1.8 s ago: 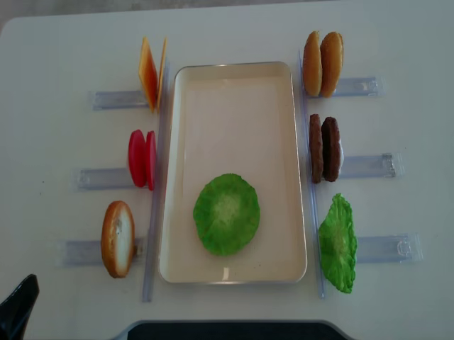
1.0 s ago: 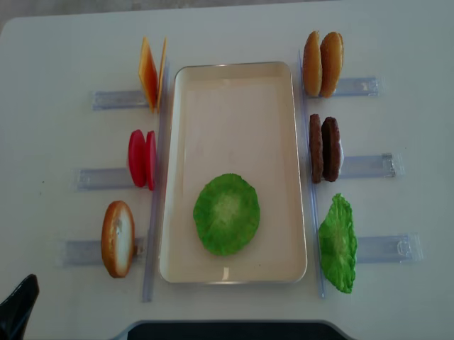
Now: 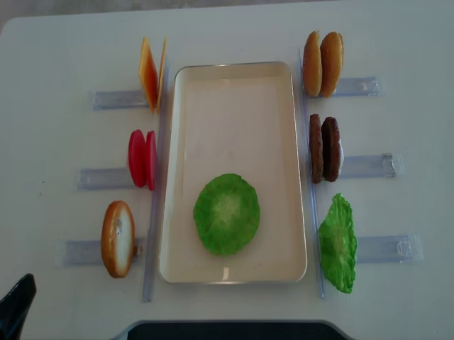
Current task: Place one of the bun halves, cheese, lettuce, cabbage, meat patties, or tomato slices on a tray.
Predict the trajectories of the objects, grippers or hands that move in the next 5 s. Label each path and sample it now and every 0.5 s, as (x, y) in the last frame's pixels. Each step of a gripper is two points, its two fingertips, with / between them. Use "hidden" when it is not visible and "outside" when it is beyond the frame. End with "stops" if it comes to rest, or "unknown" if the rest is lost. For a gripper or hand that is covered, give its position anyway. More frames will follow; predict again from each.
black robot gripper: (33, 276)/(30, 275) (36, 277)/(33, 277) (22, 267)/(8, 314) (19, 225)/(0, 273) (33, 180)/(0, 206) (46, 137)/(5, 151) (56, 122)/(15, 133) (106, 123)/(63, 134) (147, 137)/(106, 147) (159, 142)/(120, 152) (166, 145)/(129, 155)

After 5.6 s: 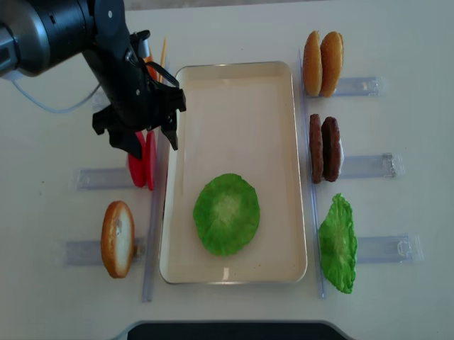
red tomato slice: (151, 160) (151, 160) (149, 158) (142, 148) (135, 138) (128, 136) (118, 162) (108, 188) (145, 189) (200, 189) (201, 196)
black robot gripper: (175, 149)/(140, 158) (171, 151)/(141, 158) (165, 150)/(140, 155) (152, 141)/(135, 146) (140, 132)/(129, 136) (128, 130)/(122, 134) (117, 155)/(111, 158) (105, 180)/(99, 183) (139, 182)/(134, 186) (192, 185)/(187, 188) (192, 194)/(188, 197)

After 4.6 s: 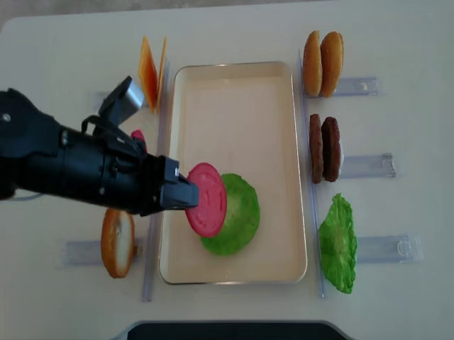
red tomato slice: (206, 200) (200, 195) (220, 188) (223, 202) (222, 200) (221, 198) (224, 199) (226, 200) stops
black robot gripper: (197, 195)/(192, 198) (191, 193)/(187, 197) (210, 186)/(206, 190) (214, 198)/(209, 202) (213, 196)/(209, 201) (212, 194)/(208, 198) (215, 196)/(211, 200) (218, 197)/(214, 201) stops

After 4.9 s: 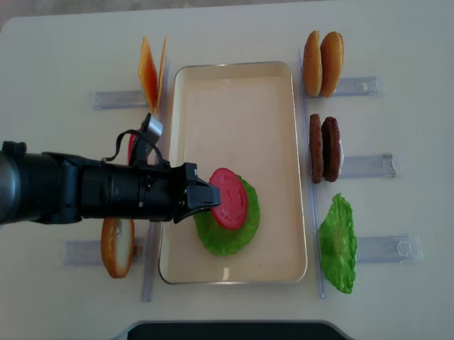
red tomato slice: (228, 198) (231, 201) (233, 202) (232, 204) (230, 206) (228, 208) (227, 209) (226, 211) (223, 212) stops
black robot gripper: (219, 195)/(215, 199) (222, 198)/(218, 201) (225, 199)/(220, 203) (228, 196)/(214, 207) (230, 193)/(209, 211) (228, 195)/(207, 214) (227, 200)/(206, 218) (225, 205)/(205, 223) (220, 207)/(201, 224) (220, 209)/(201, 226) (217, 213)/(198, 229)

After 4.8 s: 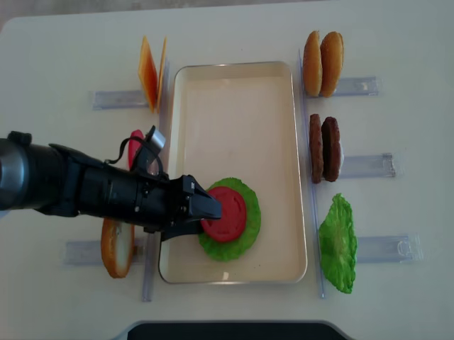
black robot gripper: (221, 210)/(201, 227) (210, 219)/(189, 235) (196, 169)/(172, 182) (165, 86)/(134, 95) (111, 91)/(78, 99) (56, 100)/(22, 107) (35, 136)/(5, 161) (26, 182)/(4, 233) (18, 228)/(3, 305) (19, 254)/(7, 335) (18, 268)/(14, 338)

